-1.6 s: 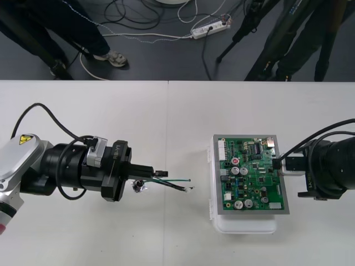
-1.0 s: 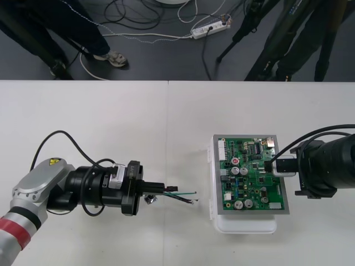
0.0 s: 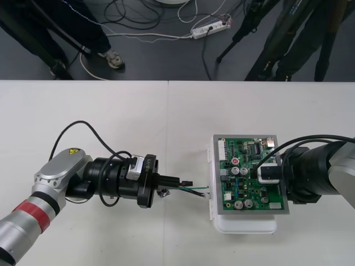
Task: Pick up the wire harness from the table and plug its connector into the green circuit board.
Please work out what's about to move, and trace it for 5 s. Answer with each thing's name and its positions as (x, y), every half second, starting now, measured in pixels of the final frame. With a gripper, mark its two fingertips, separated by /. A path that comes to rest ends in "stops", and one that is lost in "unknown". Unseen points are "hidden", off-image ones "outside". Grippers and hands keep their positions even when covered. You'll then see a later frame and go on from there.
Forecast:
wire harness: (183, 190) (186, 188) (188, 186) (191, 185) (193, 184) (194, 183) stops
robot's left gripper: (176, 187)/(176, 187) (181, 187)/(181, 186) (185, 181)/(185, 181) (192, 182)/(192, 181) (197, 181)/(197, 180) (199, 182)/(199, 182) (202, 183)/(202, 182) (203, 181)/(203, 181) stops

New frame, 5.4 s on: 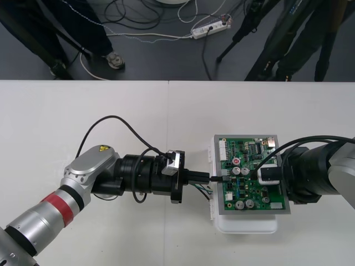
robot's left gripper: (206, 183)/(206, 182) (208, 182)/(208, 182) (208, 182)/(209, 181) (210, 182)/(210, 182) (210, 183)/(210, 182) (209, 196)/(210, 165) (192, 193)/(193, 158) (162, 187)/(164, 153) (126, 181)/(130, 145) (103, 175)/(108, 138) (95, 178)/(100, 136)
robot's right gripper: (286, 193)/(280, 157) (285, 194)/(280, 158) (285, 194)/(280, 158) (285, 194)/(279, 159) (285, 194)/(279, 159) (285, 194)/(280, 158) (286, 197)/(281, 162) (310, 191)/(297, 156) (325, 180)/(311, 142) (313, 182)/(299, 140) (308, 182)/(294, 138)

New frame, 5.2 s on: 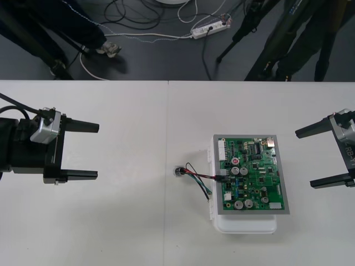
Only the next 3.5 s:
robot's right gripper: (310, 179)/(297, 136) (303, 190)/(291, 146) (304, 189)/(293, 146) (304, 190)/(295, 147) (307, 184)/(301, 144) (315, 184)/(309, 144) stops

